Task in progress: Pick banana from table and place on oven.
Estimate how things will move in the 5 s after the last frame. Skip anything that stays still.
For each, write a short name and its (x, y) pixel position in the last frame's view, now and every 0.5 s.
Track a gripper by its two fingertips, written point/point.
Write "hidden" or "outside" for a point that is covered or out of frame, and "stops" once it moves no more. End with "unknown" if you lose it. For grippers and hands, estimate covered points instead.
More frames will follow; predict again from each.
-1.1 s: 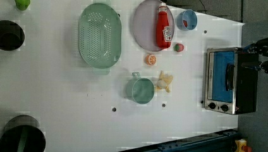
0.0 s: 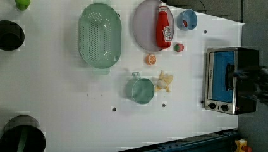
peeled toy banana: (164, 82) (164, 82) (164, 82) (163, 83) (162, 84) (173, 82) (213, 72) (250, 68) (257, 77) (260, 84) (251, 84)
black robot gripper: (229, 75)/(239, 94) (190, 76)/(201, 91) (173, 79)/(183, 92) (161, 81)/(171, 93) (160, 81)/(167, 87) (172, 77)/(178, 82) (213, 67)/(220, 73) (250, 63)/(255, 71) (257, 72)/(261, 80) (260, 80)/(264, 88) (250, 79)/(259, 91)

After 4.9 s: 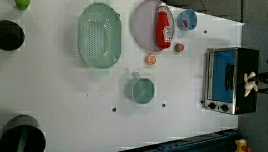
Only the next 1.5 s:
black robot gripper: (247, 80)/(256, 91) (259, 75)/(267, 91) outside (231, 66)/(239, 86)

